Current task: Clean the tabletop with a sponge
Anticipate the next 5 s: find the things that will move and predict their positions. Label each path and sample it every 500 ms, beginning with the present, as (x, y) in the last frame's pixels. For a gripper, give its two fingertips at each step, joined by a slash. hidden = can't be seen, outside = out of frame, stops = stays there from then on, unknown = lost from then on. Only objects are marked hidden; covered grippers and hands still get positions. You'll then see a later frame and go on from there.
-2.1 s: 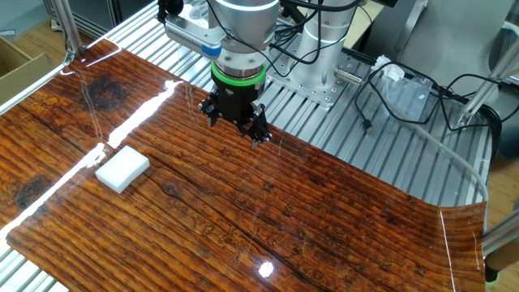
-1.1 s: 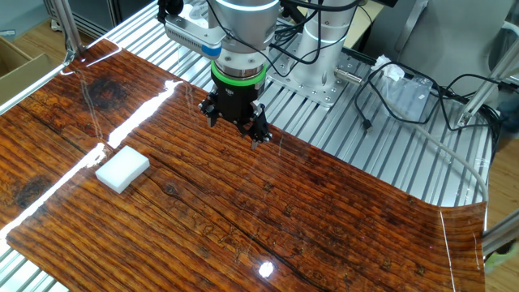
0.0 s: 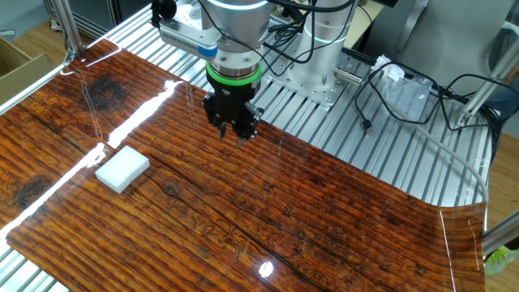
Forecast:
gripper: (239, 142)/(224, 135) (231, 139)/(231, 139) (217, 137)/(217, 137) (201, 136)/(201, 136) (186, 134)/(186, 134) (175, 132)/(175, 132) stops

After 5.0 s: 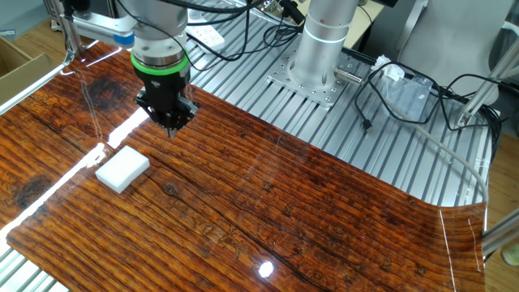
gripper: (171, 134)/(171, 134) (172, 134)/(172, 134) (173, 131)/(173, 131) (172, 132)/(172, 132) (172, 133)/(172, 133) (164, 138)/(164, 138) (137, 150)/(137, 150) (106, 159)/(106, 159) (99, 168)/(99, 168) (100, 178)/(100, 178) (98, 188)/(98, 188)

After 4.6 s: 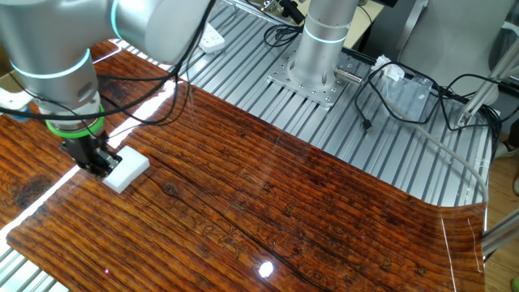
gripper: (101, 178)/(101, 178) (95, 191)/(95, 191) (87, 198)/(87, 198) (93, 183)/(93, 183) (99, 182)/(99, 182) (100, 181)/(100, 181) (99, 182)/(99, 182) (100, 181)/(100, 181) (99, 182)/(99, 182) (97, 178)/(97, 178) (104, 171)/(104, 171)

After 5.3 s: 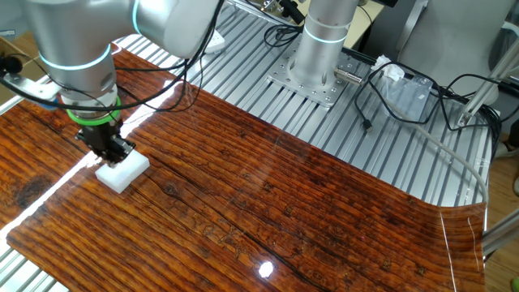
gripper: (113, 165)/(113, 165) (114, 164)/(114, 164) (115, 165)/(115, 165) (121, 167)/(111, 161) (127, 169)/(109, 160) (127, 169)/(110, 159) (127, 169)/(109, 159) (127, 169)/(109, 159) (128, 169)/(111, 160) (145, 181)/(118, 161) (144, 178)/(116, 155)

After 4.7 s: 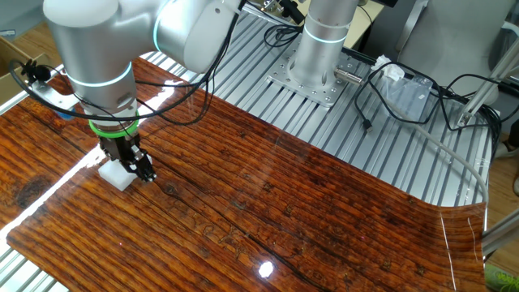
white sponge: (125, 167) (125, 167) (125, 167) (125, 167) (126, 168) (128, 170) (128, 171) (128, 170) (128, 170) (133, 171) (142, 174)
gripper: (144, 182)/(117, 160) (145, 178)/(115, 155) (142, 178)/(112, 156) (141, 178)/(111, 157) (140, 179)/(113, 160) (137, 178)/(117, 164) (133, 176)/(121, 168) (129, 173)/(125, 171) (129, 172)/(125, 170) (135, 174)/(131, 171) (144, 177)/(140, 175)

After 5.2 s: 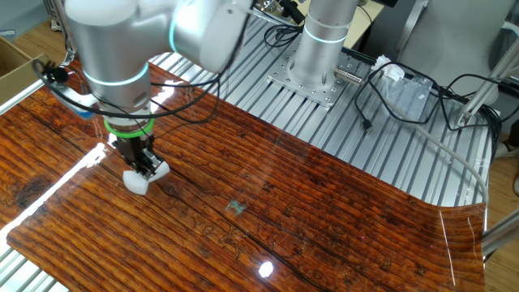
white sponge: (145, 175) (159, 180) (172, 186) (187, 189) (199, 189) (206, 190) (207, 192) (205, 192) (206, 189) (204, 193) (204, 195)
gripper: (147, 178)/(143, 175) (157, 183)/(153, 180) (171, 188)/(167, 184) (186, 188)/(182, 185) (196, 192)/(193, 188) (201, 196)/(198, 192) (205, 196)/(203, 193) (205, 191)/(202, 188) (204, 191)/(202, 188) (203, 196)/(200, 193) (203, 199)/(200, 195)

